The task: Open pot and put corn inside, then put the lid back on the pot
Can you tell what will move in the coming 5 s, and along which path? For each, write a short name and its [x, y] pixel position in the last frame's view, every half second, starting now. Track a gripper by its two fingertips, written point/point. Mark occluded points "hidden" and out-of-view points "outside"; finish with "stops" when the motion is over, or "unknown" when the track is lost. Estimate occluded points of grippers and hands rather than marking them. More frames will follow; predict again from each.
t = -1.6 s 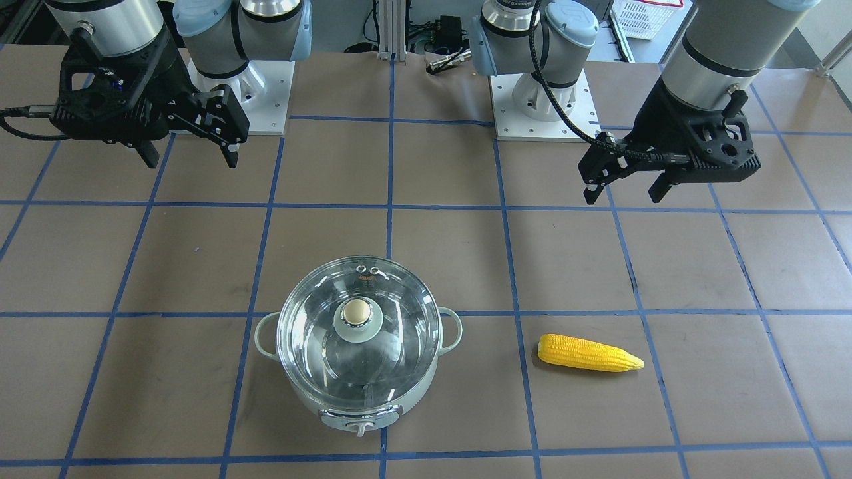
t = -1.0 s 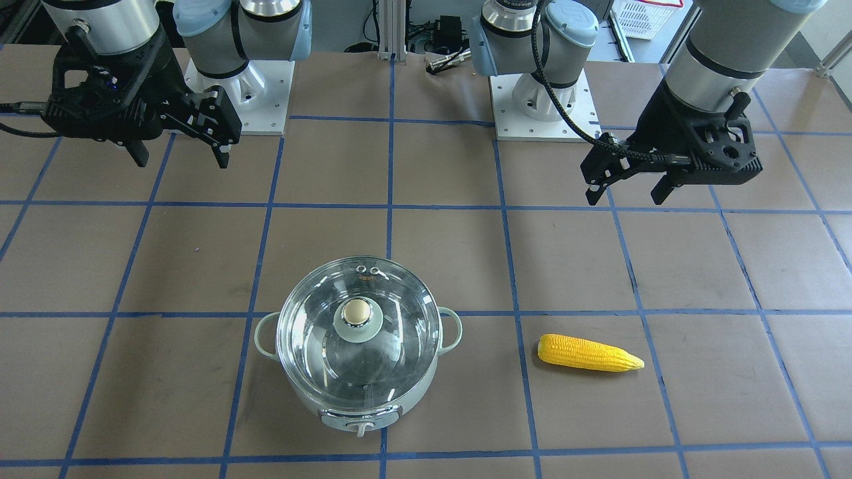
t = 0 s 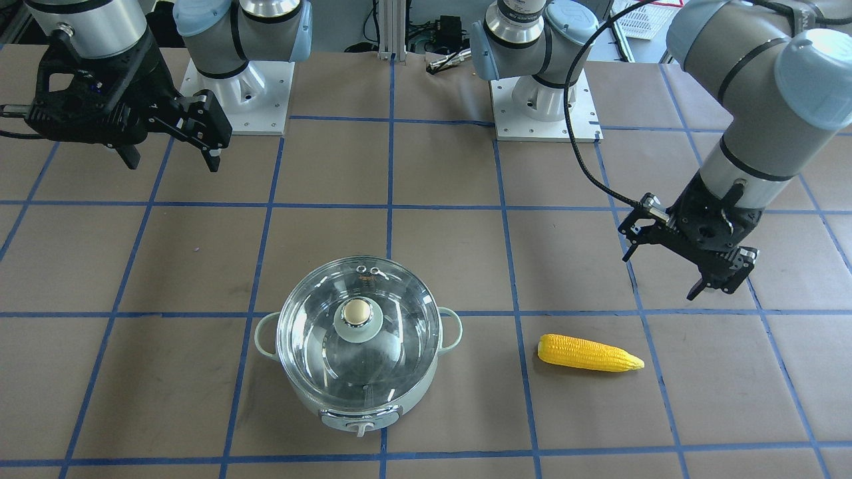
glass pot lid: [358, 331] [358, 331] [358, 331] [358, 331] [358, 331] [357, 331] [355, 328] [329, 301] [257, 235] [216, 194] [210, 186]
yellow corn cob: [588, 354] [588, 354] [588, 354] [588, 354] [588, 354] [590, 354] [594, 354] [594, 347] [560, 319] [498, 298] [434, 301]
robot's left gripper: [686, 293]/[627, 259] [675, 337]/[628, 293] [654, 365]/[622, 315] [629, 382]/[608, 332] [613, 386]/[598, 337] [603, 382]/[589, 334] [603, 376]/[592, 337] [618, 362]/[611, 340] [598, 329]/[593, 312] [512, 310]/[508, 293] [454, 310]/[448, 293]
robot's right gripper: [214, 175]/[140, 171] [204, 200]/[130, 196] [249, 273]/[174, 274] [356, 319]/[289, 318] [388, 331]/[327, 328] [382, 329]/[330, 325] [371, 332]/[339, 329] [347, 302]/[313, 299] [262, 229]/[223, 227] [228, 182]/[188, 182] [224, 179]/[185, 180]

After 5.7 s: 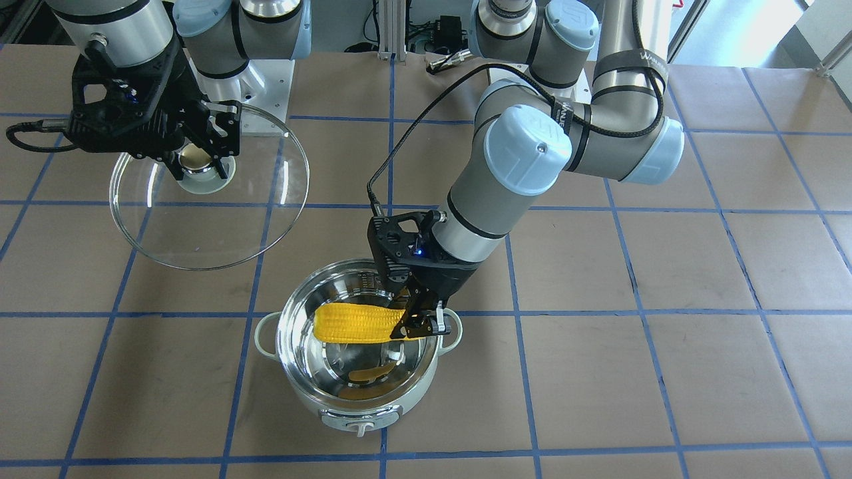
glass pot lid: [209, 186] [208, 185] [207, 184] [206, 184] [206, 184] [209, 190] [215, 207] [267, 254] [324, 302] [336, 313] [349, 324]
yellow corn cob: [373, 325] [362, 327] [351, 329] [346, 333] [354, 343] [358, 349] stops
robot's left gripper: [396, 336]/[390, 318] [390, 347]/[385, 329] [371, 338]/[364, 320] [362, 341]/[356, 323] [383, 349]/[368, 312] [408, 319]/[379, 270] [482, 269]/[429, 233] [593, 239]/[525, 226] [631, 220]/[562, 218] [623, 215]/[557, 215] [603, 215]/[540, 213]
robot's right gripper: [224, 179]/[184, 180] [223, 179]/[184, 180] [223, 179]/[184, 180] [220, 178]/[181, 179] [221, 178]/[181, 179] [222, 178]/[182, 179] [227, 191]/[188, 191] [272, 244]/[233, 243] [345, 300]/[310, 300] [362, 319]/[329, 319] [367, 321]/[334, 322]

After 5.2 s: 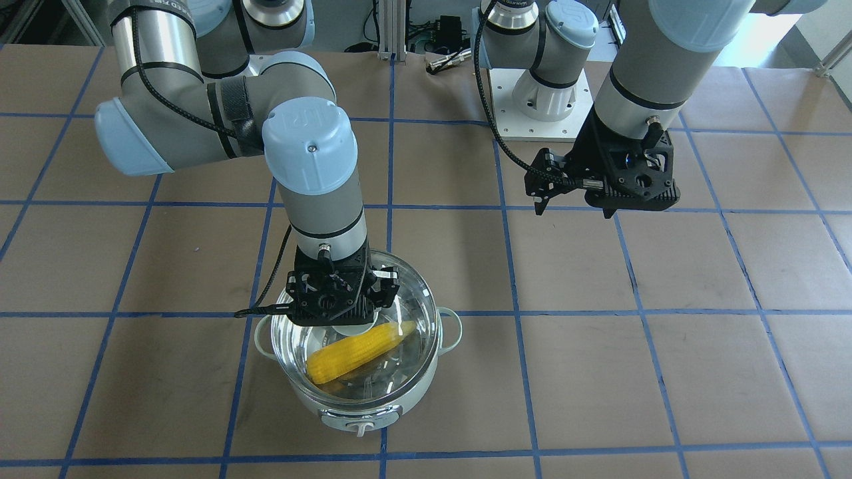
robot's right gripper: [369, 323]/[336, 323] [372, 324]/[340, 325] [373, 325]/[341, 326] [373, 328]/[341, 330] [372, 330]/[340, 331] [372, 328]/[340, 329] [382, 320]/[319, 322] [321, 257]/[253, 254] [247, 191]/[174, 188] [233, 180]/[160, 178] [235, 179]/[162, 177]

